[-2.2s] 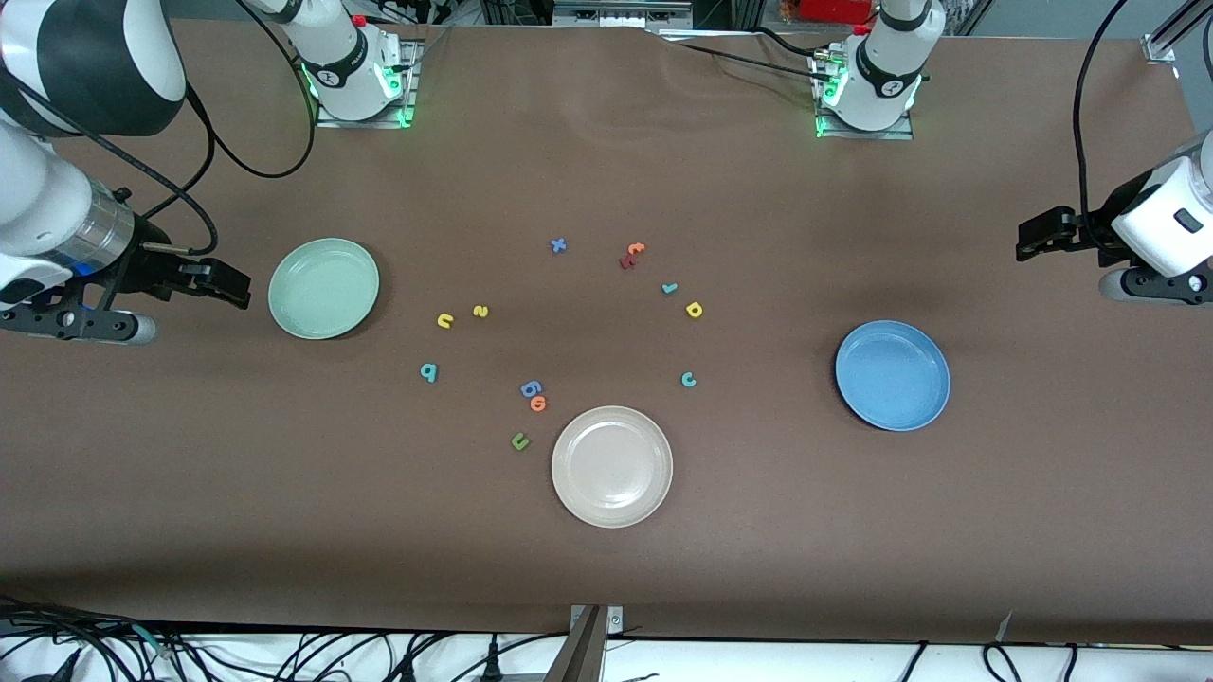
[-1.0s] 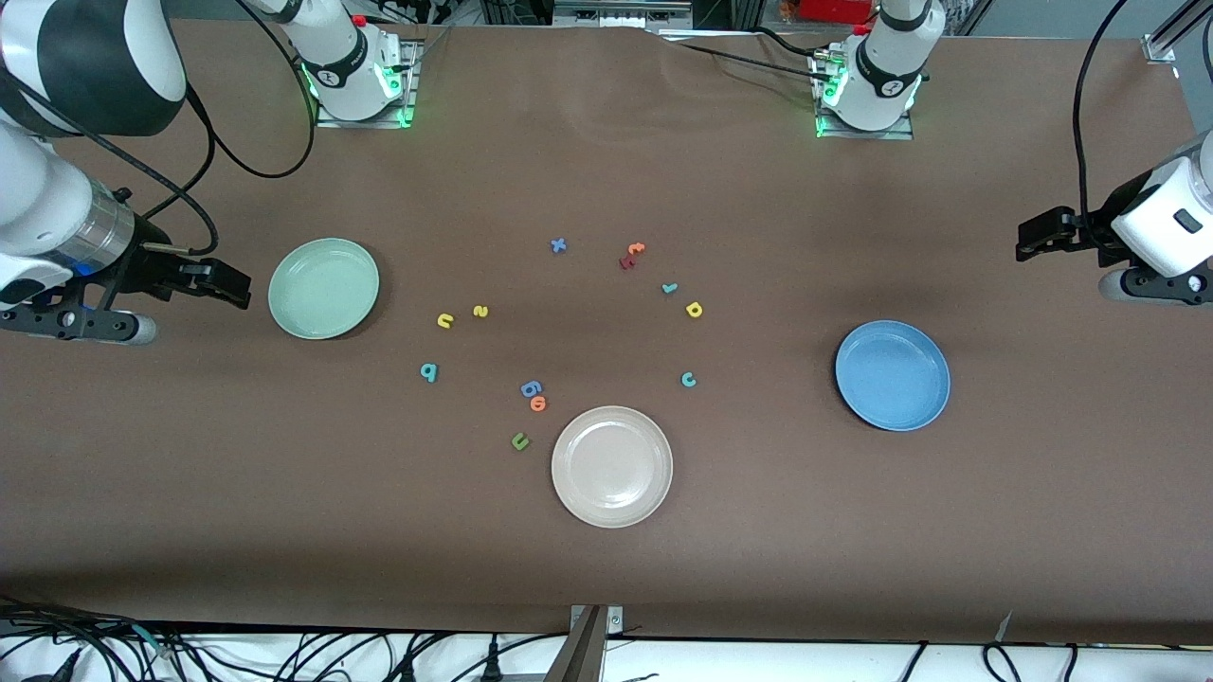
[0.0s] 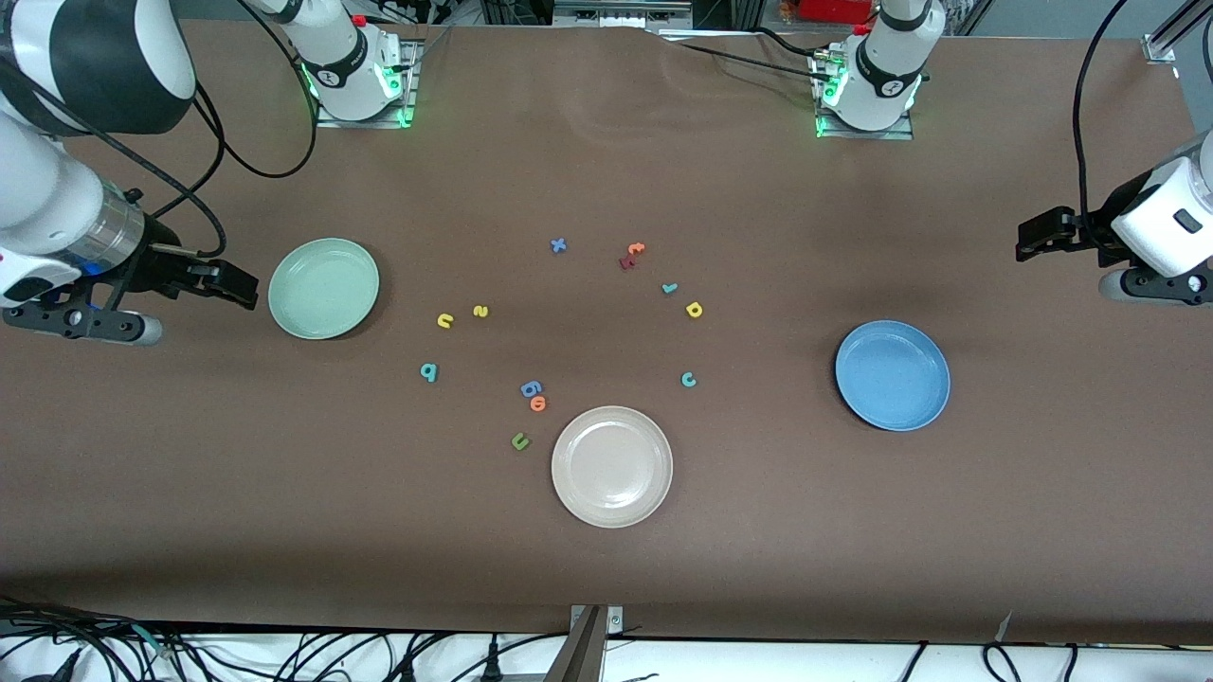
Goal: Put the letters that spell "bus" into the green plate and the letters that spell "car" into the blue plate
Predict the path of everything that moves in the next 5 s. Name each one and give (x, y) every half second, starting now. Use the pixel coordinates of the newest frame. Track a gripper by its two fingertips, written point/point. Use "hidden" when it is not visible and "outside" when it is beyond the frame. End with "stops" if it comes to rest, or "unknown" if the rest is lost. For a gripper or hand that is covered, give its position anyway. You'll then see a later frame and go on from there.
robot's left gripper: (1020, 253)/(1097, 259) (1020, 253)/(1097, 259) (1016, 254)/(1092, 260) (987, 262)/(1061, 270) (871, 277)/(937, 288) (759, 325)/(819, 327) (697, 360)/(752, 361) (662, 359)/(711, 357) (663, 365)/(711, 363) stops
robot's right gripper: (181, 293)/(251, 303) (232, 287)/(297, 307) (334, 303)/(386, 335) (386, 312)/(429, 341) (407, 316)/(446, 343) (422, 311)/(459, 338) (421, 307)/(456, 329) (425, 310)/(453, 327) (426, 313)/(455, 330) (441, 320)/(452, 327) (413, 302)/(425, 309)

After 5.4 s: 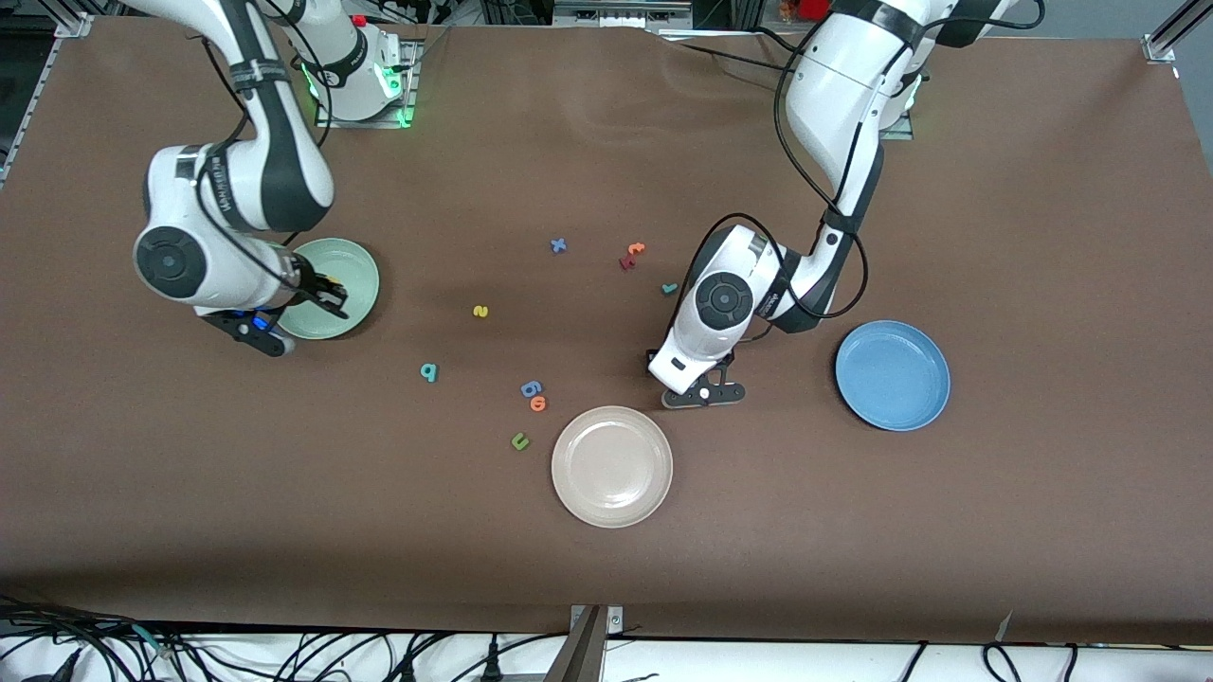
robot's left gripper: (659, 370)/(700, 366) (665, 372)/(698, 370) (671, 373)/(695, 372) (675, 373)/(693, 372) (678, 373)/(692, 373) (680, 373)/(691, 373) (681, 371)/(691, 370) (684, 367)/(694, 366) (711, 356)/(721, 355) (798, 354)/(810, 356) (857, 362)/(868, 365)
robot's right gripper: (321, 282)/(335, 289) (295, 275)/(308, 282) (284, 276)/(296, 282) (273, 270)/(311, 288) (304, 287)/(350, 310) (367, 334)/(412, 351) (392, 363)/(437, 378) (403, 367)/(442, 384) (407, 368)/(441, 383) (411, 369)/(438, 382) (422, 372)/(435, 378)

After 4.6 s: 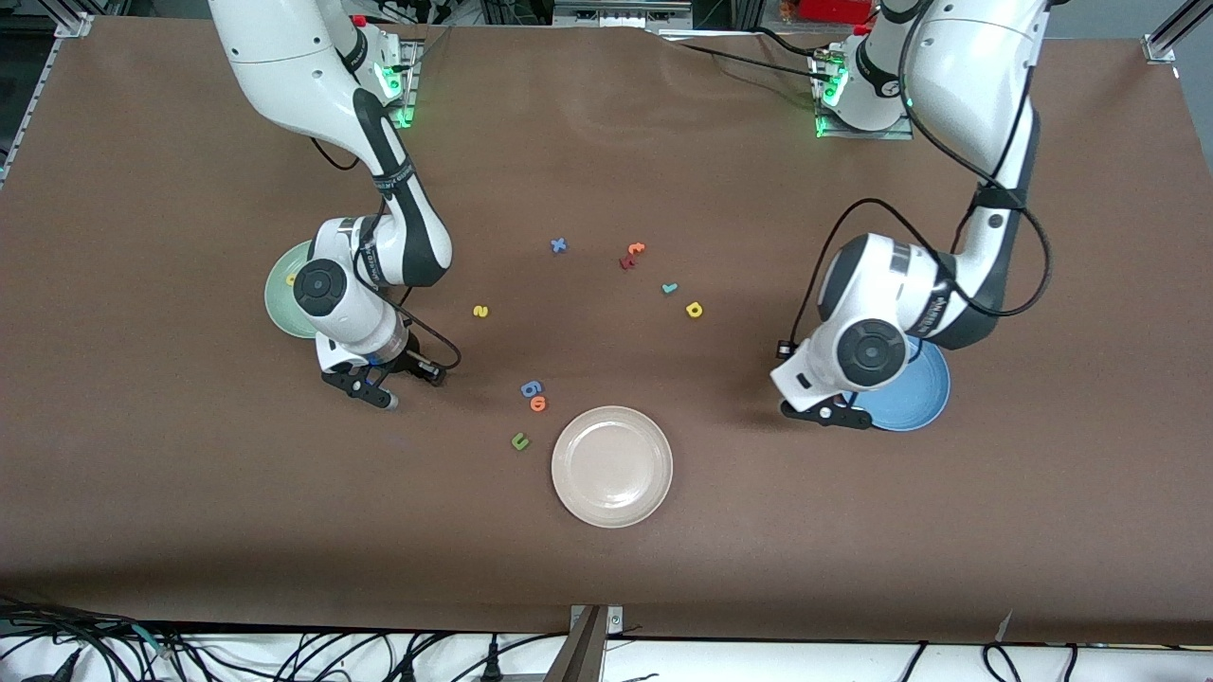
teal letter b: hidden hidden (339, 309) hidden hidden hidden hidden hidden (324, 284) stops
robot's left gripper: (806, 355)/(817, 356) (859, 363)/(870, 365) (878, 367)/(889, 369) (863, 365)/(896, 373) (784, 345)/(834, 351) (703, 309)/(752, 308) (685, 313)/(733, 310) (681, 314)/(722, 310) (680, 308)/(712, 305) stops
robot's right gripper: (414, 371)/(437, 381) (421, 370)/(434, 376) (349, 322)/(363, 330) (308, 281)/(321, 288) (304, 275)/(323, 284) (316, 281)/(357, 301) (392, 299)/(438, 313) (450, 318)/(496, 326) (459, 322)/(496, 330) (466, 320)/(500, 328) (475, 320)/(494, 325)

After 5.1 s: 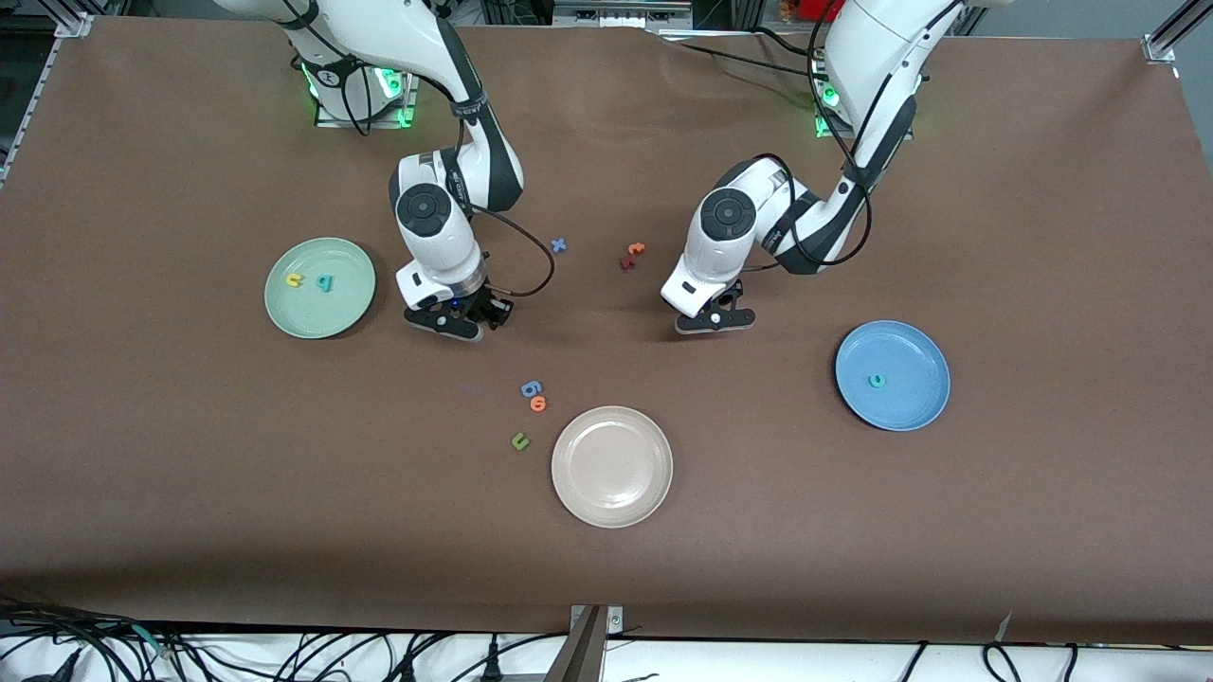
yellow letter s: hidden hidden hidden hidden (373, 292) hidden hidden hidden (337, 267) stops
robot's left gripper: (688, 308)/(703, 307) (699, 311)/(715, 310) (766, 337)/(783, 337) (832, 353)/(849, 354) (879, 357)/(896, 359) (871, 359)/(888, 362) (865, 356)/(891, 364) (811, 344)/(861, 354) (691, 292)/(740, 292) (670, 287)/(716, 277) (644, 291)/(688, 277)
robot's right gripper: (476, 319)/(494, 325) (476, 316)/(495, 322) (478, 309)/(497, 315) (478, 308)/(491, 313) (385, 286)/(399, 292) (329, 260)/(342, 265) (321, 261)/(334, 266) (307, 260)/(346, 274) (283, 268)/(330, 283) (210, 256)/(263, 271) (183, 256)/(237, 272)

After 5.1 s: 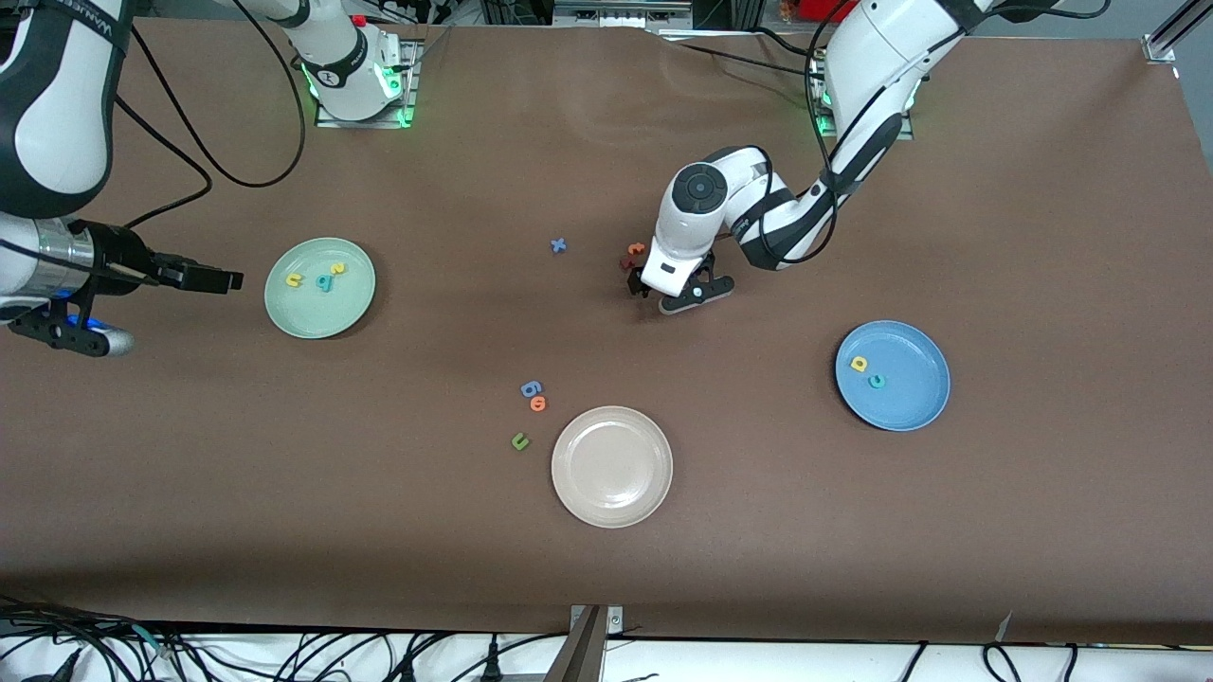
robot's right gripper: (184, 263)/(239, 279) (139, 264)/(209, 275) (98, 272)/(170, 281) (98, 281)/(172, 290) (85, 295)/(160, 304) (80, 300)/(156, 309) (90, 319)/(164, 327) stops

